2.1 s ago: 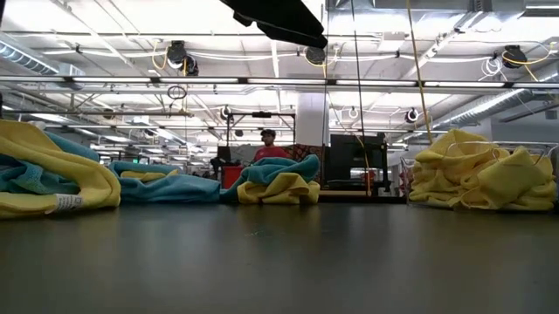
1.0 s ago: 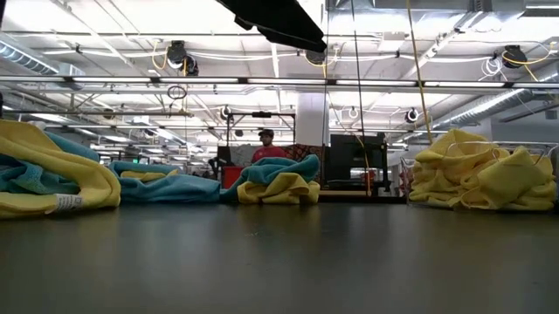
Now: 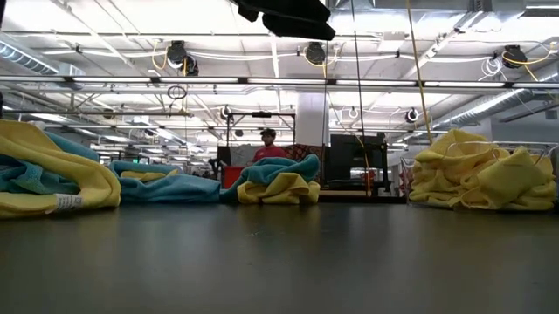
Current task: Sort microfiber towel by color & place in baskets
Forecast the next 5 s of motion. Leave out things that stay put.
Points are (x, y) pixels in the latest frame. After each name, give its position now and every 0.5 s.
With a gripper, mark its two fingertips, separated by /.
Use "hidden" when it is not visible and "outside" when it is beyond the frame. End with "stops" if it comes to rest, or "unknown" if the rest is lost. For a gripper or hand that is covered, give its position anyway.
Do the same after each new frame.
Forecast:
teal microfiber towel: (45, 164) (45, 164) (45, 164) (45, 164) (45, 164) (45, 164) (45, 164) (45, 164) (45, 167) (45, 169) (59, 144)
teal microfiber towel: (31, 176) (31, 176) (31, 176) (31, 176) (31, 176) (31, 176) (31, 176) (31, 176) (31, 176) (31, 176) (27, 148)
yellow microfiber towel: (54, 174) (54, 174) (54, 174) (54, 174) (54, 174) (54, 174) (54, 174) (54, 174) (54, 174) (54, 174) (67, 176)
robot's left gripper: (336, 15)/outside (332, 21)/(325, 1) (329, 25)/(322, 7) (300, 56)/(284, 45) (214, 77)/(189, 70) (128, 130)/(87, 126) (123, 152)/(84, 154) (106, 108)/(78, 105) (31, 119)/outside (32, 142)/outside (34, 109)/(32, 109)
robot's right gripper: outside outside outside outside outside outside/(430, 6) (396, 42)/(381, 47) (377, 61)/(364, 63) (366, 60)/(353, 64) stops

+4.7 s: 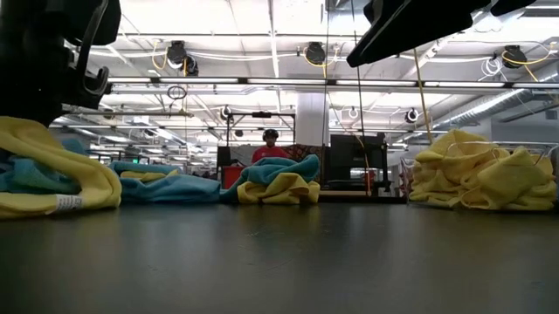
teal microfiber towel: (44, 167) (70, 129) (153, 87) (197, 92) (204, 95) (218, 97) (240, 97) (296, 69) (317, 62) (361, 45) (366, 42)
teal microfiber towel: (31, 174) (24, 131) (74, 103) (123, 105) (124, 106) (131, 120) (142, 144) (135, 173) stops
yellow microfiber towel: (55, 173) (74, 179) (98, 187) stops
robot's left gripper: (15, 142)/(11, 142) (74, 68)/(73, 68) outside outside outside outside (201, 22)/(187, 19) (197, 69)/(181, 71) outside (337, 7)/outside outside
robot's right gripper: (365, 59)/(352, 63) (365, 59)/(352, 64) (336, 49)/(331, 53) (290, 29)/(295, 36) (245, 69)/(255, 74) (234, 85)/(236, 86) (266, 62)/(266, 62) outside outside outside outside

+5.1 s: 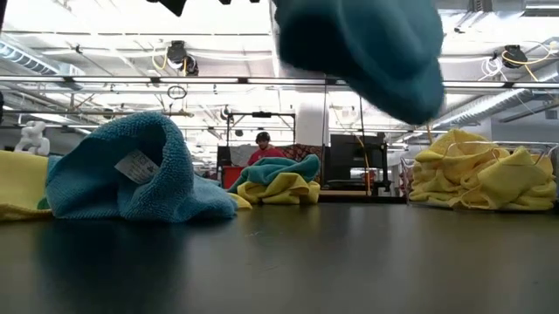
teal microfiber towel: (367, 42) (359, 46) (351, 49) (343, 57) (335, 82) (340, 65) (345, 42) (407, 29) (512, 15) hidden hidden
robot's left gripper: outside (351, 20)/outside (347, 19)/(347, 18) (346, 8)/(346, 7) (332, 37)/(332, 37) (344, 8)/(344, 8) outside outside (329, 30)/(326, 20) (327, 35)/(323, 24) (326, 37)/(322, 26)
robot's right gripper: outside outside outside (367, 50)/(358, 56) (386, 31)/(370, 49) (374, 40)/(369, 50) (350, 36)/(346, 47) (353, 39)/(353, 40) outside outside outside

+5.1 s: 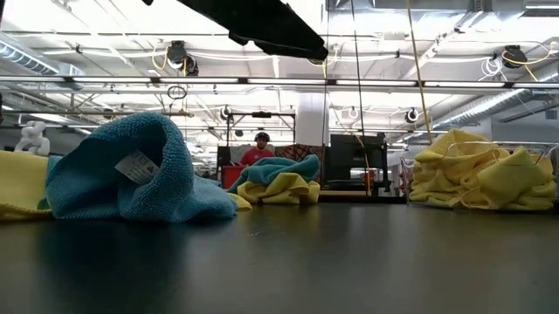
teal microfiber towel: (135, 173) (135, 173) (135, 173) (135, 173) (128, 176) (121, 181) (125, 190) (132, 191) (145, 183) (167, 160) (204, 111)
robot's left gripper: (329, 33)/(324, 20) (333, 26)/(329, 12) (332, 27)/(329, 13) (319, 50)/(310, 40) (224, 129)/(191, 123) (173, 145)/(129, 133) (182, 183)/(140, 181) (181, 198)/(157, 199) (188, 177)/(187, 177) (219, 104)/(218, 104) (238, 20)/(237, 20)
robot's right gripper: outside outside outside outside outside (438, 14)/(419, 21) (421, 16)/(403, 24) (416, 9)/(398, 17) (413, 6)/(396, 15) outside/(364, 3) outside/(312, 10)

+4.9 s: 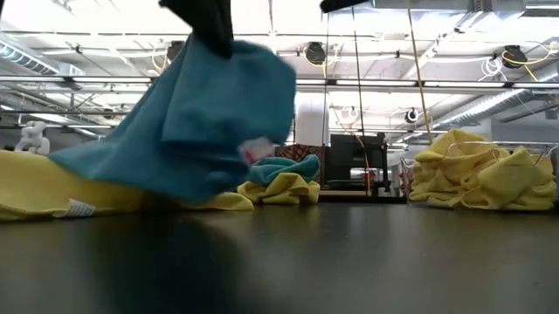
teal microfiber towel: (201, 124) (205, 88) (216, 76) (213, 69) (192, 65) (194, 60) (288, 53) (373, 38) (473, 36) (550, 51) hidden
robot's left gripper: (233, 38)/(232, 38) outside outside outside outside outside outside outside outside (304, 4)/(282, 5) (305, 20)/(287, 18)
robot's right gripper: outside/(325, 10) (287, 13)/(284, 30) (279, 13)/(275, 31) outside/(256, 9) outside (231, 16)/(231, 17) outside outside outside outside outside

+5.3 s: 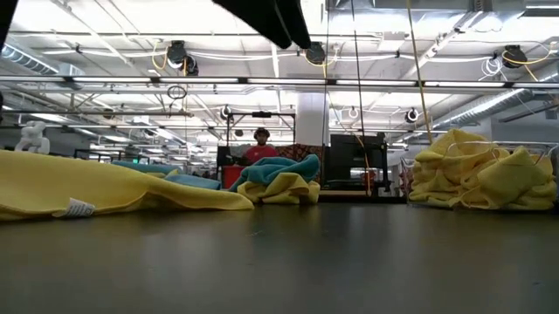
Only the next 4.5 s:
robot's left gripper: (311, 28)/(292, 24) (332, 45)/(310, 43) (380, 14)/(364, 11) outside outside outside (509, 9)/(534, 1) (507, 15)/(530, 8) (501, 28)/(520, 24) (501, 28)/(520, 24)

